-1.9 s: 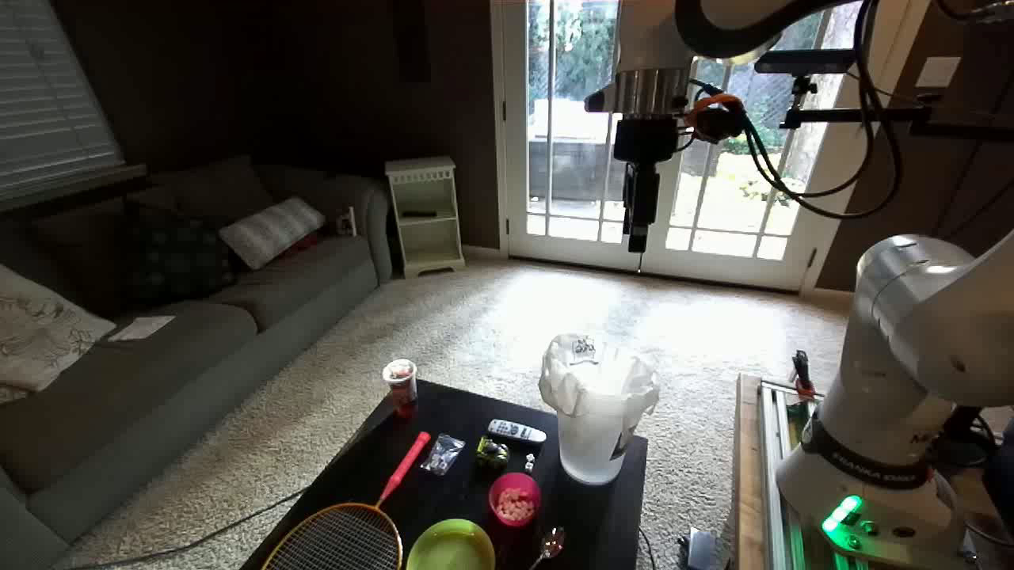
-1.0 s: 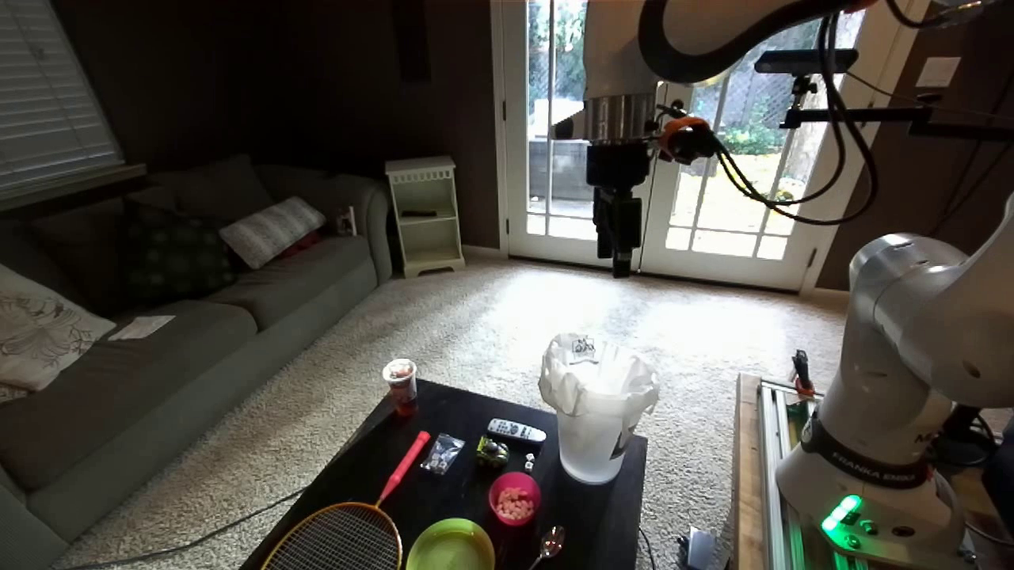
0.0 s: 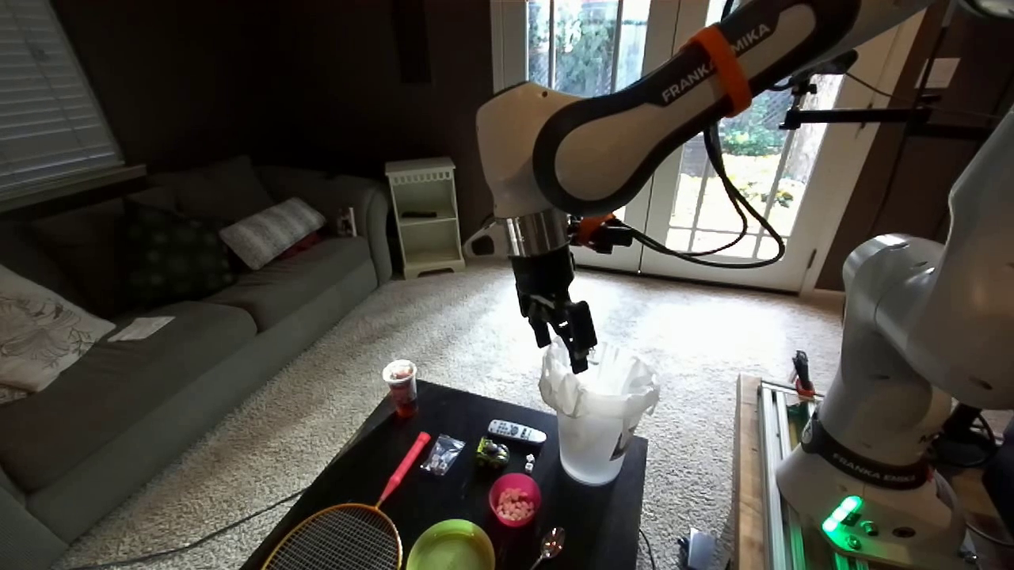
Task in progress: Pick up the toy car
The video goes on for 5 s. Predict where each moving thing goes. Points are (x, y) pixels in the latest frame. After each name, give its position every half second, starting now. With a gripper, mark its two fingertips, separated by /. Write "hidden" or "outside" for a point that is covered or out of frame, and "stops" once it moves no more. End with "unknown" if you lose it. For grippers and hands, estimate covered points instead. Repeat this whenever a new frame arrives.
gripper: (545, 343)/(578, 367) (544, 391)/(583, 414) (527, 522)/(576, 553) (534, 552)/outside (535, 560)/outside outside outside outside outside outside outside

